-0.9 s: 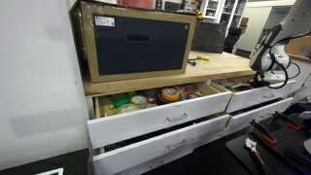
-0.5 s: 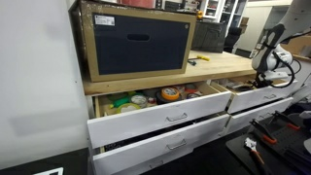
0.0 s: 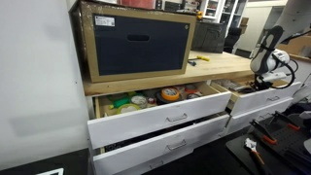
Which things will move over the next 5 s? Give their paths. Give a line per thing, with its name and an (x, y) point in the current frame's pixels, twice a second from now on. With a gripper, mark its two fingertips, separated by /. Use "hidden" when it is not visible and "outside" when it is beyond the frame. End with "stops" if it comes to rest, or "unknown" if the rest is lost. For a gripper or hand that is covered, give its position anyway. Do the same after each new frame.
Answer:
gripper: (261, 95)/(261, 95) (255, 97)/(255, 97) (249, 90)/(249, 90) (242, 78)/(242, 78) (244, 75)/(244, 75) (244, 73)/(240, 70) (246, 73)/(238, 66) (233, 69)/(224, 63) (215, 63)/(212, 62) (212, 74)/(212, 74) (208, 82)/(208, 82)

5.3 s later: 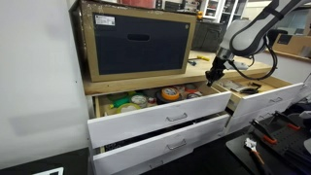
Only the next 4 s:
white drawer with tape rolls: (156, 109) (157, 109) (159, 111) (162, 115) (163, 117) stops
gripper: (209, 86)/(209, 86) (212, 92)/(212, 92) (216, 97)/(216, 97) (221, 100)/(221, 100) (223, 102)/(223, 102) (216, 89)/(215, 90) (229, 64)/(223, 63) (248, 44)/(236, 43) (254, 39)/(241, 38)

